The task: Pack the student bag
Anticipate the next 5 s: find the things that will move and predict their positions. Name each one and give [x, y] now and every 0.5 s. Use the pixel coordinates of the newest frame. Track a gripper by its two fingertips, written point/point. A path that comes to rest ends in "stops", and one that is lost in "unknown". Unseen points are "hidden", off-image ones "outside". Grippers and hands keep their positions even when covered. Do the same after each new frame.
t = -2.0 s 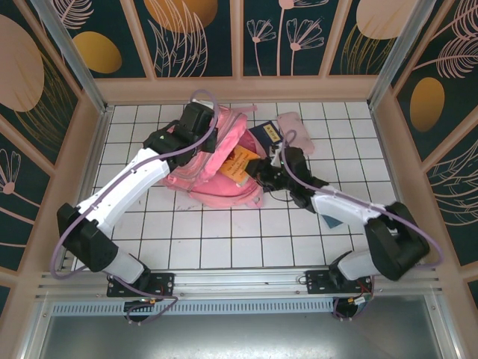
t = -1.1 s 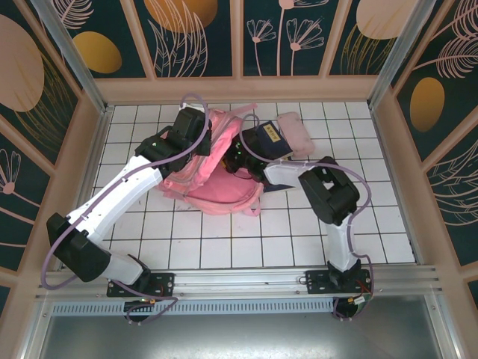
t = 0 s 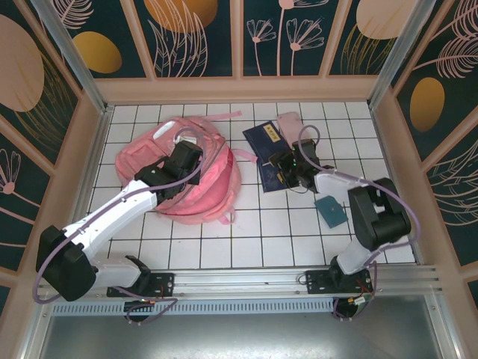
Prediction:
navy book with yellow label: [267, 143] [267, 143] [267, 143] [269, 146] [271, 149] [273, 161] [276, 167] [275, 169] [275, 169] [279, 157] [282, 144]
robot's left gripper: [186, 164]/[187, 164] [188, 169]/[203, 171] [194, 160]/[215, 160] [194, 160]/[215, 159] [198, 161]/[219, 159] [226, 160]/[243, 156] [257, 184]/[272, 175] [263, 185]/[273, 173] [264, 183]/[272, 173] [273, 172]/[274, 171] [275, 154]/[277, 152]
robot's right gripper: [272, 161]/[279, 173] [272, 152]/[277, 162] [289, 146]/[298, 156] [285, 148]/[292, 155] [290, 150]/[291, 151] [298, 166]/[298, 167] [297, 171]/[297, 171] [296, 174]/[296, 175] [297, 177]/[297, 177] [296, 172]/[302, 187] [282, 163]/[283, 182]

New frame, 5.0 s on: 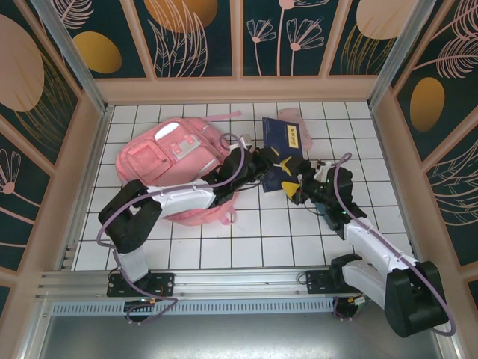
pink backpack: [178, 170] [178, 170] [178, 170] [178, 170] [178, 170] [178, 170] [178, 170] [180, 169] [184, 165] [189, 163] [190, 164]
navy book with yellow label: [282, 144] [279, 137] [278, 136] [283, 144] [285, 152] [282, 159] [282, 159] [276, 157] [259, 156] [237, 165] hidden
robot's left gripper: [275, 154]/[276, 152] [272, 148]/[273, 146] [272, 147]/[273, 145] [250, 157]/[260, 144] [207, 160]/[229, 159] [200, 176]/[215, 182] [202, 178]/[216, 184] [208, 173]/[209, 174] [195, 146]/[197, 146] [192, 137]/[193, 137] [192, 138]/[193, 138]
robot's right gripper: [282, 163]/[283, 182] [288, 149]/[284, 163] [284, 146]/[281, 153] [288, 150]/[288, 152] [288, 160]/[289, 161] [287, 164]/[288, 165] [286, 164]/[287, 166] [286, 164]/[287, 166] [267, 161]/[268, 162] [241, 171]/[242, 172] [201, 155]/[202, 156]

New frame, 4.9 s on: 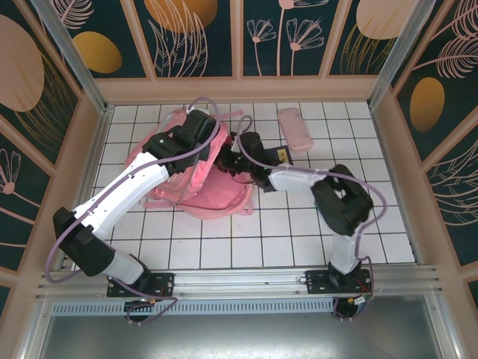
pink backpack: [190, 164] [190, 164] [188, 166] [178, 171] [175, 172] stops
navy book with yellow label: [277, 169] [277, 169] [277, 169] [277, 169] [277, 169] [274, 191] [273, 200] [273, 200] [273, 200] [272, 197] [273, 183]
robot's left gripper: [193, 138]/[194, 139] [190, 137]/[191, 137] [189, 139]/[191, 139] [188, 161]/[192, 162] [190, 162]/[211, 163] [218, 157]/[236, 153] [249, 175]/[262, 172] [251, 193]/[259, 191] [254, 196]/[258, 195] [253, 195]/[258, 194] [243, 169]/[262, 164]
robot's right gripper: [207, 156]/[208, 158] [190, 146]/[196, 153] [205, 151]/[213, 162] [253, 162]/[264, 170] [262, 154]/[279, 163] [259, 177]/[276, 185] [282, 175]/[298, 182] [282, 193]/[293, 196] [282, 198]/[291, 199] [288, 194]/[288, 194] [289, 175]/[290, 175]

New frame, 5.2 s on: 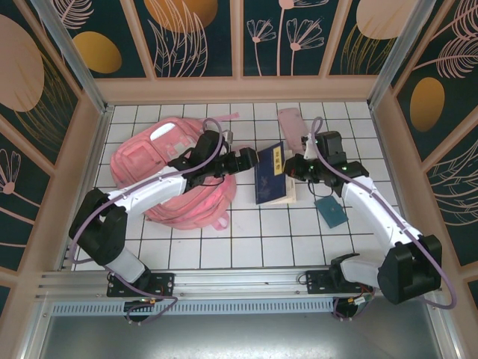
navy book with yellow label: [273, 174] [262, 162] [255, 151] [244, 132] [237, 117] [236, 125] [264, 133] [267, 146] stops
robot's left gripper: [236, 165]/[256, 158] [244, 161]/[257, 154] [250, 153]/[252, 152] [232, 126]/[233, 125] [228, 119]/[228, 117] [227, 126]/[228, 118] [207, 155]/[226, 144] [191, 172]/[211, 173] [194, 180]/[208, 183] [196, 179]/[215, 185] [199, 183]/[212, 188]
robot's right gripper: [285, 168]/[285, 168] [277, 157]/[277, 157] [281, 150]/[287, 155] [265, 151]/[270, 166] [253, 133]/[251, 146] [251, 136]/[251, 138] [273, 144]/[274, 145] [277, 155]/[277, 156] stops

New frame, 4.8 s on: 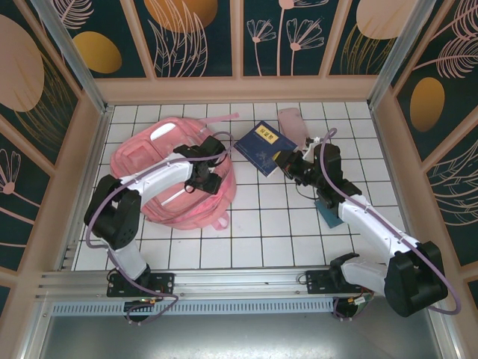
pink backpack: [174, 172] [170, 170] [172, 169] [183, 168] [192, 169] [195, 171] [195, 171] [195, 173] [194, 175] [195, 173] [202, 166]
navy book with yellow label: [265, 148] [265, 148] [252, 157] [231, 167] hidden hidden hidden hidden hidden hidden hidden
robot's left gripper: [197, 183]/[212, 188] [201, 179]/[203, 179] [189, 154]/[190, 154] [193, 139]/[193, 139] [200, 135]/[201, 135] [201, 136]/[201, 136] [203, 137]/[203, 137] [222, 142]/[223, 142] [214, 139]/[226, 137] [200, 150]/[215, 148] [204, 157]/[219, 156]
robot's right gripper: [274, 157]/[275, 158] [275, 157]/[276, 159] [264, 164]/[265, 165] [244, 176]/[245, 177] [212, 160]/[213, 161] [201, 153]/[208, 161] [222, 162]/[231, 170] [267, 163]/[278, 172] [246, 179]/[258, 184] [244, 182]/[246, 183] [247, 158]/[259, 161]

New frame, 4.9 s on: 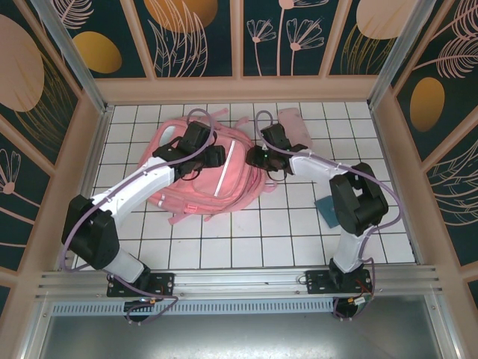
robot's left gripper: [204, 155]/[220, 154] [185, 166]/[206, 163] [172, 207]/[185, 197] [181, 213]/[186, 206] [182, 210]/[186, 204] [184, 203]/[184, 202] [188, 191]/[188, 191] stops
robot's right gripper: [249, 159]/[257, 161] [243, 181]/[258, 182] [213, 218]/[228, 218] [213, 216]/[226, 218] [212, 217]/[226, 218] [211, 214]/[224, 214] [213, 208]/[224, 208] [218, 203]/[225, 202] [216, 201]/[222, 200] [224, 205]/[226, 204] [256, 197]/[256, 196]

